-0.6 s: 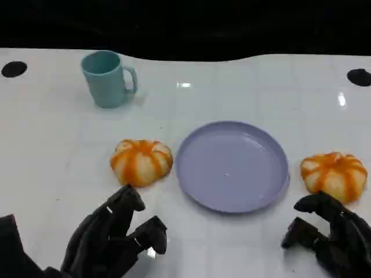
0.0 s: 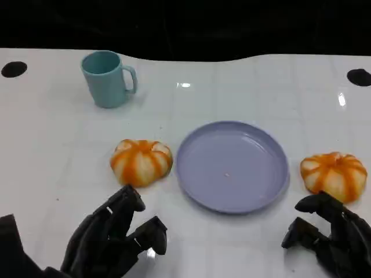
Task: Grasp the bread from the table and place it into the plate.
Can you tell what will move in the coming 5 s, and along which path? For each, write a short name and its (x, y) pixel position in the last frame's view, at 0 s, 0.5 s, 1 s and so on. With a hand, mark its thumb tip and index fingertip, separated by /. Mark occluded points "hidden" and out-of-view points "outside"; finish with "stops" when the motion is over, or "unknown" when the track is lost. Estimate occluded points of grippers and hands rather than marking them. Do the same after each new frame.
orange-striped bread bun: (141, 163) (141, 163) (141, 163) (141, 163) (141, 163) (141, 163) (141, 163) (141, 163) (138, 158) (143, 135) (174, 117)
left robot hand: (162, 253)/(143, 209) (165, 224)/(150, 177) (165, 200)/(156, 148) (152, 192)/(157, 133) (139, 184)/(158, 119) (140, 185)/(159, 122) (145, 179)/(156, 135) (147, 180)/(155, 141) (143, 177)/(148, 143) (151, 156)/(149, 125) (183, 141)/(180, 107)

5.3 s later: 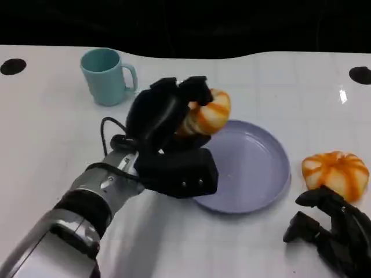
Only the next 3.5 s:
orange-striped bread bun: (199, 113) (223, 127) (233, 141) (235, 154) (234, 156) (232, 158) stops
left robot hand: (209, 138)/(208, 103) (226, 151)/(231, 116) (232, 161)/(243, 120) (231, 169)/(248, 118) (224, 152)/(232, 107) (217, 134)/(216, 96) (199, 165)/(190, 127) (173, 228)/(156, 186)

